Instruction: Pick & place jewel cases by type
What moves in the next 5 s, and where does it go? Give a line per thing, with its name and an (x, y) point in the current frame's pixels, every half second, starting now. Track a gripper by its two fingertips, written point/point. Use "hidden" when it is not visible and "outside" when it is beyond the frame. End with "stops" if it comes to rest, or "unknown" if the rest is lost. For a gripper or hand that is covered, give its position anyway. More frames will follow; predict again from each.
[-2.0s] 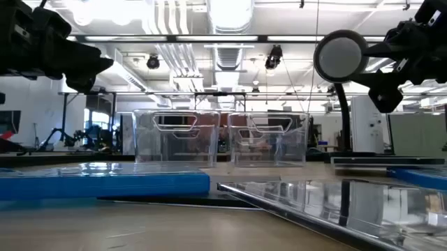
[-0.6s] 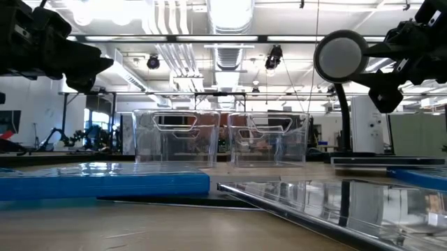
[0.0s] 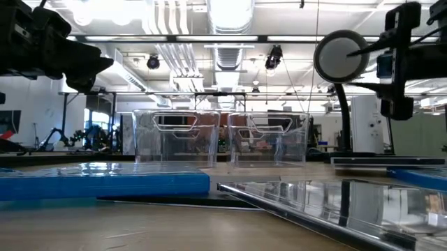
blue plastic disc case: (105, 180) (105, 180) (105, 180) (105, 180) (104, 180) (102, 180) (131, 155) (149, 143) (190, 140) (232, 138) (265, 154)
robot's left gripper: (110, 68)/(101, 60) (110, 67)/(101, 59) (115, 58)/(111, 42) (99, 97)/(102, 81) (53, 116)/(51, 100) (46, 173)/(45, 160) (98, 181)/(100, 171) (96, 168)/(96, 159) (82, 155)/(81, 143) stops
robot's right gripper: (346, 54)/(345, 78) (326, 44)/(326, 69) (283, 72)/(297, 101) (229, 112)/(247, 139) (192, 133)/(211, 159) (159, 151)/(180, 176) (160, 111)/(179, 143) (193, 93)/(195, 96) (275, 53)/(276, 54) (265, 100)/(268, 102) (263, 92)/(273, 98)

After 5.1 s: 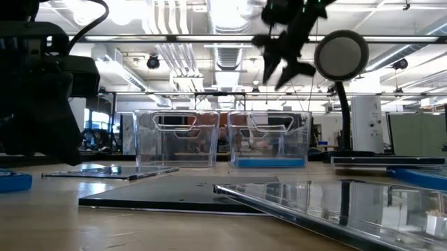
blue plastic disc case: (7, 180) (7, 180) (7, 180) (32, 182) (47, 183) (49, 184) (45, 187) (40, 194) (45, 194) (45, 187) (104, 141)
slim jewel case with clear lid: (358, 209) (358, 209) (358, 209) (358, 209) (358, 209) (358, 209) (357, 208) (343, 199) (339, 193) stops
black slim jewel case: (189, 193) (189, 193) (189, 193) (189, 193) (189, 193) (189, 193) (180, 191) (183, 185) (189, 184) stops
robot's left gripper: (81, 154)/(84, 139) outside outside (32, 173)/(19, 164) outside outside outside outside outside outside outside
robot's right gripper: (262, 80)/(272, 86) (255, 48)/(262, 58) (242, 60)/(248, 70) (220, 43)/(232, 57) (140, 34)/(161, 65) (73, 83)/(106, 122) (44, 153)/(75, 188) (73, 138)/(112, 167) (84, 115)/(142, 149) (8, 189)/(75, 223) outside/(38, 100)

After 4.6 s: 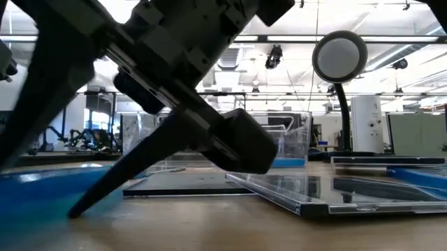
blue plastic disc case: (45, 185) (118, 130) (191, 74) (252, 44) (257, 93) (257, 116) (262, 132) (270, 155) stops
slim jewel case with clear lid: (339, 192) (339, 192) (339, 192) (339, 192) (339, 192) (339, 192) (339, 192) (339, 192) (339, 192) (339, 192) (319, 193)
thick clear jewel case: (386, 162) (386, 162) (386, 162) (386, 162) (386, 162) (386, 162) (386, 162) (386, 162) (386, 162) (386, 162) (377, 162)
robot's left gripper: outside outside outside outside outside outside outside outside outside (23, 171)/(7, 154) (154, 85)/(155, 65)
robot's right gripper: (0, 161)/(65, 198) outside/(37, 106) (82, 82)/(86, 85) (269, 36)/(270, 36) (266, 85)/(268, 85) (254, 102)/(256, 103) (261, 112)/(267, 115) (278, 104)/(294, 108) (400, 71)/(419, 76) outside outside

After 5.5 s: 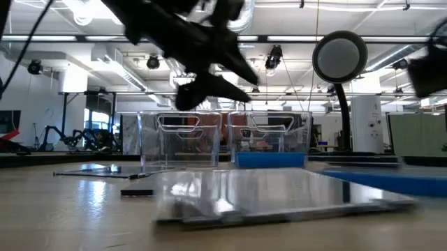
blue plastic disc case: (400, 181) (338, 174) (341, 176) (351, 178) (373, 183) (390, 182) (385, 159) (373, 138) (336, 121) (299, 103) (268, 96)
slim jewel case with clear lid: (269, 194) (196, 197) (192, 198) (188, 199) (182, 201) (176, 203) (163, 206) (152, 208) stops
thick clear jewel case: (355, 161) (344, 160) (339, 161) (336, 161) (334, 162) (332, 164) (327, 166) (324, 168) stops
robot's left gripper: (253, 90)/(261, 75) (292, 125)/(304, 122) (292, 141)/(305, 139) (297, 156)/(313, 151) (289, 124)/(302, 119) (283, 175)/(295, 172) (292, 179)/(304, 174) (294, 177)/(307, 172) (254, 91)/(262, 80) (195, 1)/outside outside
robot's right gripper: outside outside outside (421, 134)/outside outside (439, 186)/outside (345, 81)/(372, 113) (364, 105)/(397, 135) (398, 89)/(400, 91) (295, 40)/(295, 41) (265, 91)/(266, 91)

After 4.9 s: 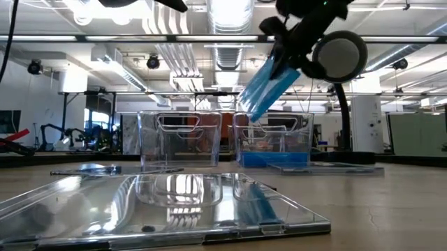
blue plastic disc case: (269, 89) (262, 122) (273, 149) stops
slim jewel case with clear lid: (152, 208) (152, 208) (152, 208) (152, 208) (152, 208) (150, 206) (141, 197) (130, 169) (117, 126) (119, 124) (139, 99)
robot's left gripper: (183, 0)/outside outside (158, 19)/(167, 8) (84, 81)/(88, 58) outside outside/(3, 181) outside/(11, 198) outside (18, 240)/(15, 229) (18, 240)/(14, 230) outside
robot's right gripper: (269, 80)/(269, 81) (259, 103)/(267, 108) (266, 51)/(275, 58) (280, 1)/(289, 30) (295, 77)/(320, 118) (253, 150)/(288, 191) (219, 165)/(253, 202) (195, 70)/(229, 130) (166, 33)/(195, 90) (192, 82)/(197, 89) (203, 58)/(204, 59)

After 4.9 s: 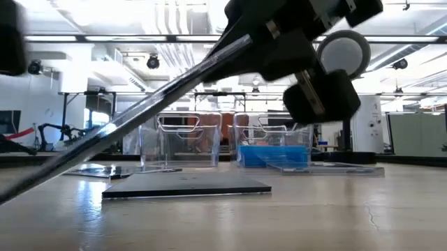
slim jewel case with clear lid: (126, 121) (173, 71) (182, 111) (178, 147) (180, 161) stops
black slim jewel case: (186, 184) (186, 184) (186, 184) (186, 184) (186, 184) (186, 184) (186, 184) (208, 186) (234, 188) (241, 188) (241, 188)
slim jewel case with clear lid: (115, 172) (115, 172) (115, 172) (115, 172) (115, 172) (115, 172) (115, 172) (124, 172) (131, 170) (116, 160) (123, 168)
robot's left gripper: outside outside outside (37, 107)/(48, 86) (80, 101)/(92, 94) (80, 153)/(92, 149) (90, 171)/(101, 165) (96, 170)/(106, 162) (103, 173)/(114, 165) (72, 188)/(80, 183) (73, 186)/(81, 180)
robot's right gripper: (198, 70)/(200, 72) (210, 39)/(211, 40) (195, 96)/(196, 98) (192, 95)/(203, 106) (225, 42)/(236, 55) (186, 75)/(208, 98) (184, 95)/(206, 118) (174, 135)/(196, 152) (170, 159)/(192, 174) (147, 98)/(166, 121) (177, 140)/(199, 155)

